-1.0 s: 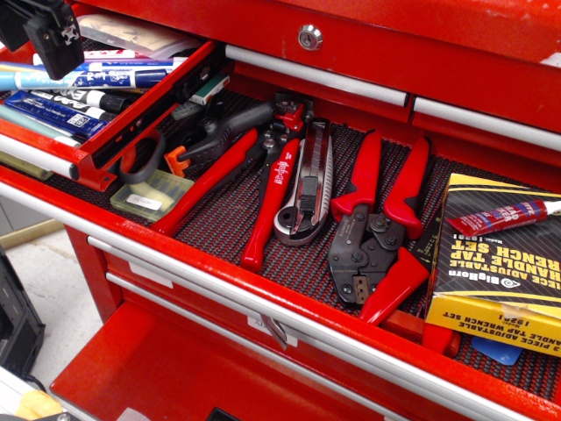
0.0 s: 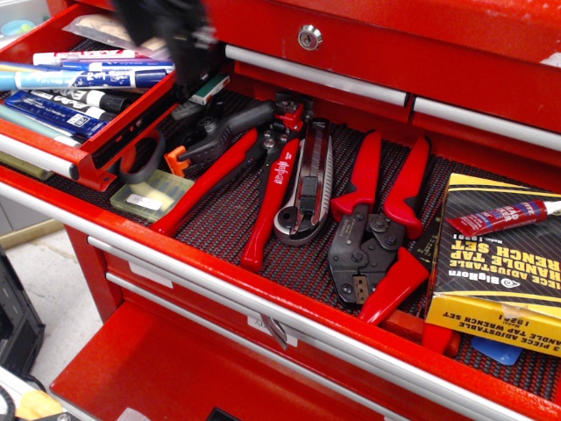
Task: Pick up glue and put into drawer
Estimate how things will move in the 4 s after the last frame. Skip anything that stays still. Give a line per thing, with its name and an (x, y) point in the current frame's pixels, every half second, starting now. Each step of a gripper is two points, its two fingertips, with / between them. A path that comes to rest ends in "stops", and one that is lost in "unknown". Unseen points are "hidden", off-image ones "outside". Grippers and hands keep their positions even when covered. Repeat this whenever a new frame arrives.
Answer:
red glue tube: (502, 217) (502, 217) (502, 217) (502, 217) (502, 217) (470, 198) (417, 168) (363, 137) (260, 88)
black robot gripper: (139, 46)/(185, 90) (237, 51)/(291, 89) (302, 58)/(365, 101) (373, 116)/(441, 160) (443, 174)/(517, 220) (444, 183)/(509, 223) (397, 160)/(444, 189) (351, 136)/(379, 155) (250, 90)/(267, 103)

